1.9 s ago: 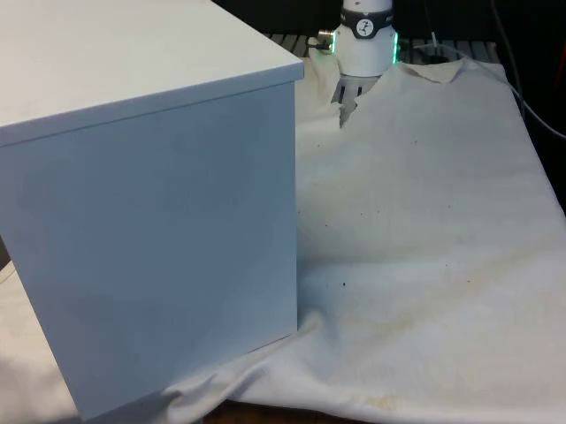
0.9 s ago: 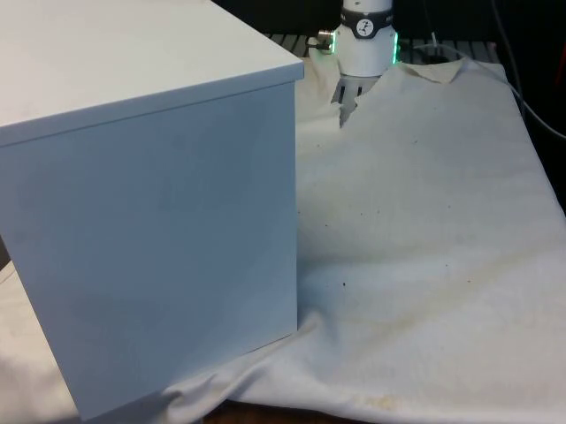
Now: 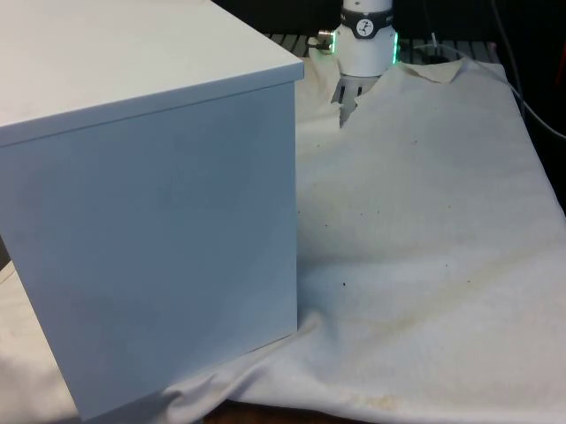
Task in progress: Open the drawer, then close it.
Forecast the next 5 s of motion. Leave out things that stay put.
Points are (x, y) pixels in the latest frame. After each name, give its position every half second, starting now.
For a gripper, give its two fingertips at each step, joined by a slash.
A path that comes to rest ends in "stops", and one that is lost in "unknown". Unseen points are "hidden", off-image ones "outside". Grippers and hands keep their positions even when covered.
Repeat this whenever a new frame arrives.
black robot gripper: outside (316, 3)/(385, 7) (304, 13)/(373, 20) (285, 24)/(352, 36) (266, 35)/(336, 50) (250, 41)/(317, 60) (242, 45)/(306, 66) (230, 43)/(294, 66) (233, 46)/(294, 71) (238, 52)/(298, 81) (237, 56)/(297, 86)

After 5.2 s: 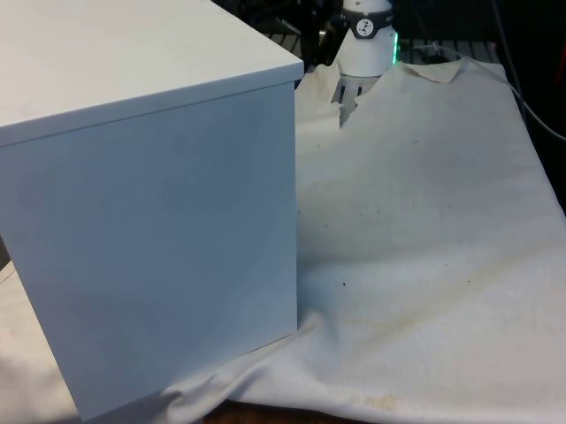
white drawer: hidden hidden hidden hidden hidden (283, 67) (301, 65) (311, 69) (307, 79) (305, 83) (303, 87)
black robot gripper: (235, 57)/(294, 87) (238, 59)/(274, 78) (243, 58)/(258, 67) (265, 55)/(276, 61) (298, 50)/(309, 56) (332, 45)/(342, 51) (362, 41)/(372, 47) (375, 42)/(386, 49) (377, 48)/(393, 58) (376, 57)/(403, 74) (375, 65)/(414, 90)

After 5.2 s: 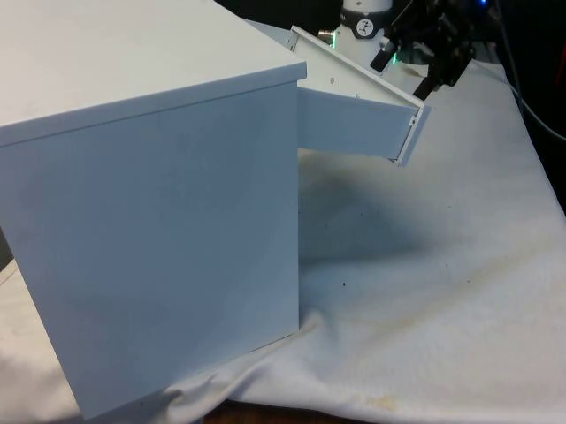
white drawer: (302, 88) (302, 88) (302, 88) (302, 88) (285, 81) (267, 74) (243, 73) (209, 80) hidden hidden hidden
black robot gripper: (375, 68)/(418, 96) (374, 69)/(406, 89) (373, 70)/(394, 82) (371, 71)/(382, 75) (351, 59)/(361, 64) (330, 47)/(340, 52) (308, 41)/(317, 46) (278, 41)/(287, 46) (254, 42)/(263, 47) (263, 38)/(271, 42) (297, 32)/(305, 36)

